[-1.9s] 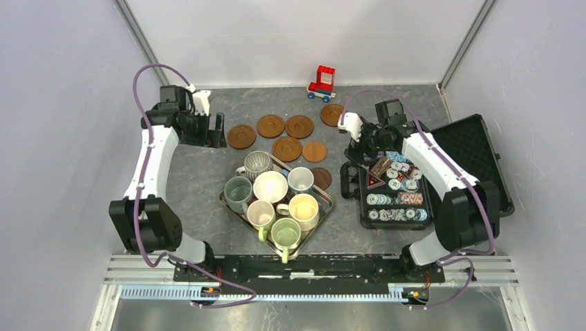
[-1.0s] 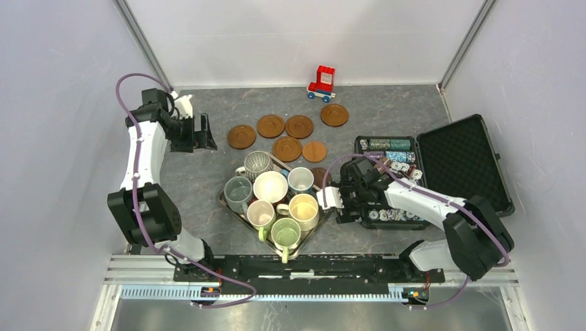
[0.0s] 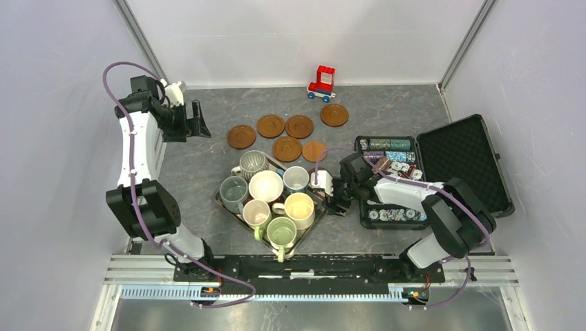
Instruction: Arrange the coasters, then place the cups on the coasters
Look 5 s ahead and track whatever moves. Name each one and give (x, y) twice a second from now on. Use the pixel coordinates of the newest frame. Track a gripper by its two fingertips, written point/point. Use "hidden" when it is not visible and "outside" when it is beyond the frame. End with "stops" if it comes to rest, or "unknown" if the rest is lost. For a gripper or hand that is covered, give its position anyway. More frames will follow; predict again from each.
metal tray: (272, 204) (248, 201) (226, 199) (221, 199) (221, 199) (219, 199) (218, 199) (213, 185) (201, 178) (196, 179) (195, 179)
ribbed grey cup: (253, 164) (228, 162) (206, 161) (202, 161) (201, 161) (200, 161) (200, 159) (207, 144) stops
dark grey-green cup: (233, 192) (209, 190) (188, 189) (183, 189) (182, 189) (181, 189) (180, 187) (180, 165) (179, 151) stops
wide white cup: (266, 187) (241, 183) (219, 181) (215, 181) (214, 181) (212, 182) (211, 180) (209, 167) (202, 162) (197, 164) (196, 165)
blue cup with white inside: (296, 179) (270, 174) (248, 173) (243, 172) (243, 172) (241, 173) (240, 174) (237, 169) (225, 171) (218, 176) (216, 177)
lime mug with cream inside: (256, 216) (232, 212) (210, 210) (205, 210) (205, 210) (203, 211) (201, 209) (189, 189) (178, 176) (169, 176) (167, 176)
cream mug with yellow inside: (299, 210) (274, 204) (253, 202) (248, 201) (248, 201) (246, 202) (244, 202) (229, 197) (209, 195) (199, 198) (197, 198)
green mug: (281, 234) (258, 228) (235, 226) (231, 225) (231, 225) (227, 226) (225, 226) (203, 214) (180, 203) (168, 203) (165, 204)
robot's left gripper: (187, 139)/(210, 135) (177, 137)/(199, 131) (160, 145)/(183, 135) (152, 197)/(164, 190) (155, 206)/(161, 202) (158, 200)/(164, 196) (164, 196)/(169, 194) (167, 165)/(172, 164) (167, 147)/(172, 145) (163, 144)/(174, 141) (146, 133)/(163, 129)
robot's right gripper: (326, 214)/(326, 197) (301, 207)/(304, 191) (277, 203)/(282, 189) (275, 202)/(279, 189) (277, 201)/(280, 190) (276, 201)/(278, 192) (276, 201)/(278, 192) (265, 203)/(267, 196) (246, 211)/(246, 204) (234, 222)/(234, 214) (229, 216)/(229, 204)

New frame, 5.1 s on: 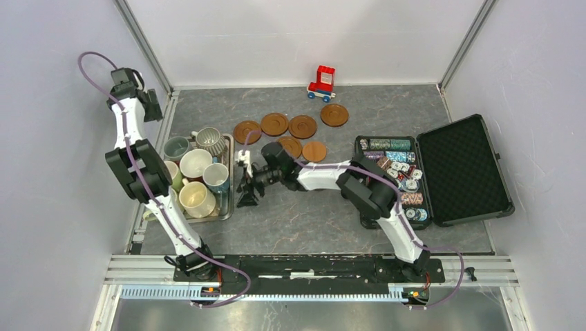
amber rimmed coaster: (287, 149) (287, 149) (287, 149) (287, 149) (286, 153) (275, 177) (266, 187) (266, 187) (265, 191) (262, 195) (261, 198)
flat light wooden coaster: (314, 152) (314, 152) (314, 152) (314, 152) (313, 160) (313, 183) stops
flat dark wooden coaster: hidden hidden (319, 178) (319, 178) (319, 182) (327, 204) stops
robot's left gripper: (138, 124)/(158, 120) (160, 84)/(185, 84) (255, 107)/(272, 114) (275, 133)/(288, 140) (276, 146)/(286, 153) (264, 170)/(271, 176) (255, 172)/(263, 182) (258, 149)/(268, 159) (260, 169)/(269, 179) (255, 186)/(259, 194) (249, 139)/(261, 150)
robot's right gripper: (237, 205)/(238, 190) (277, 134)/(286, 118) (308, 139)/(318, 127) (315, 152)/(322, 144) (315, 158)/(320, 152) (314, 181)/(318, 174) (310, 181)/(315, 171) (310, 166)/(316, 156) stops

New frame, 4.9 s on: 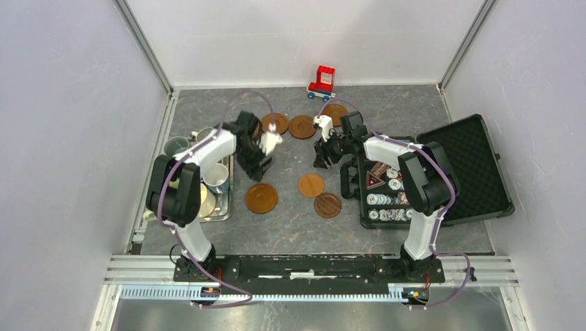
brown rimmed coaster: hidden (246, 133) (246, 138) (251, 154) (256, 162) (259, 162) stops
robot's left gripper: (250, 168)/(260, 180) (246, 126)/(260, 135) (251, 137)/(259, 142) (257, 157)/(263, 162) (264, 164)/(269, 170) (265, 163)/(274, 172) (264, 112)/(278, 120) (262, 119)/(275, 125) (257, 121)/(267, 125) (251, 123)/(263, 128) (245, 104)/(264, 112)
robot's right gripper: (314, 165)/(321, 156) (315, 162)/(322, 153) (316, 161)/(323, 152) (316, 160)/(323, 152) (315, 160)/(323, 152) (315, 160)/(323, 151) (315, 160)/(323, 151) (317, 161)/(325, 152) (318, 165)/(326, 156) (319, 165)/(326, 156) (322, 178)/(326, 164)

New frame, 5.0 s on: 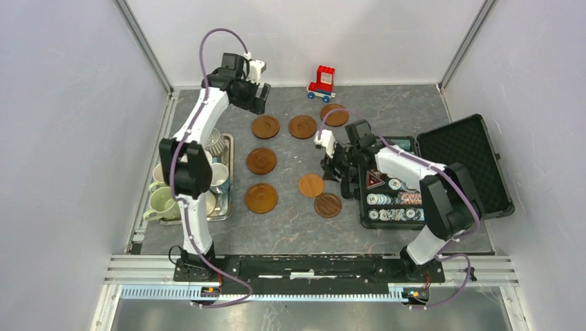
brown rimmed coaster: (302, 127) (302, 127) (302, 127) (302, 127) (302, 127) (302, 127) (302, 127) (302, 128) (309, 139) (312, 148) (311, 150)
flat dark wooden coaster: (328, 205) (328, 205) (321, 212) (314, 220) stops
robot's left gripper: (245, 104)/(264, 112) (236, 120)/(256, 129) (225, 116)/(246, 125) (222, 117)/(244, 125) (223, 117)/(245, 125) (225, 118)/(247, 127) (226, 115)/(247, 123) stops
robot's right gripper: (322, 179)/(326, 165) (329, 209)/(329, 194) (314, 222)/(313, 207) (306, 231)/(303, 216) (299, 194)/(300, 180) (305, 161)/(311, 149) (302, 132)/(312, 123) (301, 127)/(311, 119) (311, 140)/(317, 135) (314, 149)/(320, 143) (310, 151)/(319, 143)

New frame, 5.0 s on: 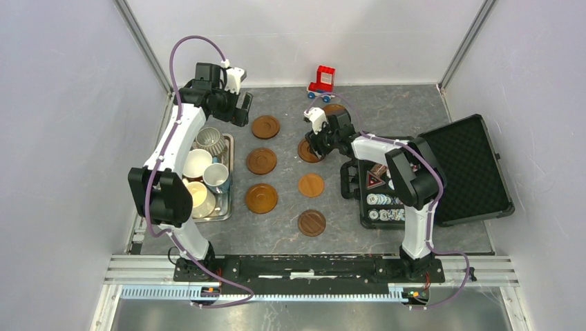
brown rimmed coaster: (334, 114) (334, 114) (333, 114) (331, 114) (316, 116) (313, 116) stops
robot's left gripper: (225, 113)/(247, 121) (223, 113)/(246, 121) (223, 111)/(246, 119) (221, 112)/(244, 120) (216, 114)/(239, 121) (212, 118)/(235, 124) (207, 116)/(229, 120) (168, 153)/(191, 156) (143, 207)/(162, 216) (140, 207)/(153, 221) (149, 209)/(157, 220)
robot's right gripper: (310, 151)/(319, 142) (326, 106)/(340, 99) (336, 116)/(350, 113) (335, 116)/(346, 114) (320, 118)/(330, 116) (317, 116)/(328, 114) (307, 113)/(324, 109) (307, 103)/(326, 91) (305, 122)/(319, 107) (306, 126)/(319, 110) (313, 125)/(328, 109)

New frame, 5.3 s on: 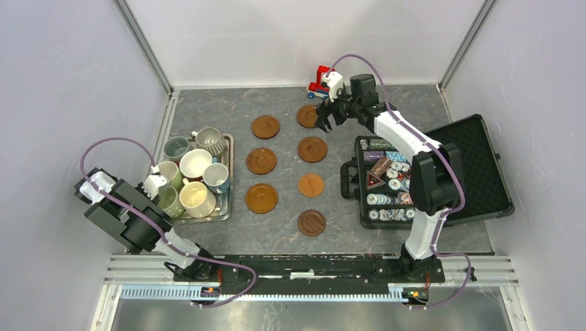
green mug: (167, 202) (162, 198) (166, 163) (224, 112) (284, 104) (304, 106) (309, 108) stops
robot's left gripper: (152, 214)/(155, 218) (147, 215)/(149, 218) (142, 179)/(144, 182) (207, 116)/(210, 118) (279, 113)/(281, 115) (294, 117)/(296, 119) (300, 115)/(302, 116) (301, 117)/(303, 119) (298, 108)/(311, 119) (274, 96)/(291, 110) (188, 135)/(209, 144)
robot's right gripper: (315, 124)/(330, 108) (315, 124)/(330, 108) (314, 125)/(328, 109) (324, 120)/(339, 106) (346, 117)/(363, 106) (347, 117)/(364, 105) (349, 116)/(366, 105) (350, 115)/(367, 104) (350, 115)/(367, 104) (347, 116)/(364, 105) (341, 119)/(356, 108)

